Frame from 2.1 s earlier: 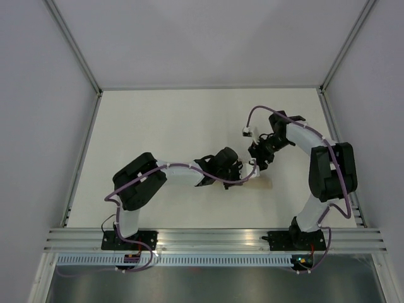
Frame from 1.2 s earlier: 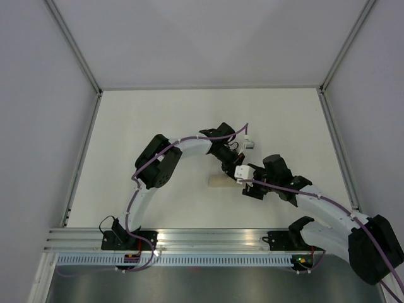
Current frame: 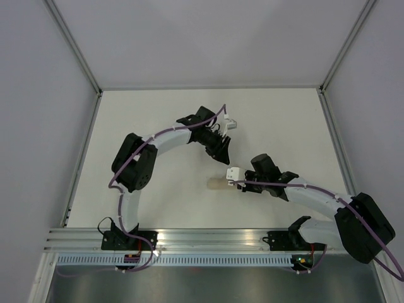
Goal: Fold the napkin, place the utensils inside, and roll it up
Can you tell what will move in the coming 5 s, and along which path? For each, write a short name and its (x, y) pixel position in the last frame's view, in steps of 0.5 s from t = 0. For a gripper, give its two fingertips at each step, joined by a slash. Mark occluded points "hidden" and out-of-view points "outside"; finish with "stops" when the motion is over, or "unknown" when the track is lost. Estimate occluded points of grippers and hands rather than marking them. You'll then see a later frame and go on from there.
robot's left gripper: (226, 160)/(229, 164) (206, 156)/(211, 160) (222, 170)/(230, 185) (235, 173)/(237, 189) (237, 179)/(237, 182) (237, 179)/(237, 181) (238, 178)/(238, 180) (237, 176)/(237, 178) (235, 178)/(235, 179) (233, 182)/(233, 183) (229, 163)/(231, 165)
robot's right gripper: (245, 186)/(245, 182) (244, 182)/(244, 178) (243, 181)/(243, 179) (241, 182)/(242, 180) (241, 182)/(242, 180) (241, 183)/(242, 179) (250, 171)/(254, 164) (262, 173)/(270, 160) (242, 188)/(245, 172) (237, 188)/(238, 176) (237, 184)/(237, 179)

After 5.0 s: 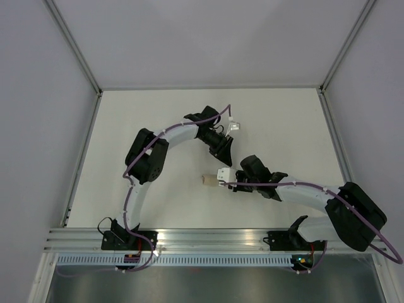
rolled beige napkin: (231, 181) (227, 173) (221, 164) (216, 157) (214, 156) (214, 156) (217, 155) (217, 151) (217, 149) stops
robot's left gripper: (229, 163)/(231, 165) (205, 138)/(211, 140) (188, 149)/(196, 149) (195, 153)/(203, 151) (199, 151)/(207, 149) (202, 147)/(208, 146) (207, 144)/(213, 144) (209, 139)/(215, 140) (212, 136)/(219, 137) (213, 136)/(222, 137) (211, 132)/(220, 133)
robot's right gripper: (237, 184)/(237, 179) (233, 178)/(234, 174) (223, 165)/(225, 162) (215, 161)/(218, 159) (211, 161)/(214, 160) (211, 162)/(215, 160) (216, 162)/(222, 160) (221, 159)/(225, 158) (222, 159)/(225, 159) stops

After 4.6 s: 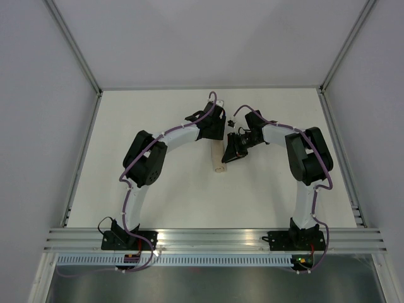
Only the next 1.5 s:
robot's left gripper: (213, 136)/(222, 137) (210, 130)/(219, 131) (180, 119)/(191, 119) (171, 144)/(182, 145)
robot's right gripper: (223, 161)/(225, 161) (225, 158)/(227, 159) (249, 133)/(253, 133) (273, 131)/(280, 129)

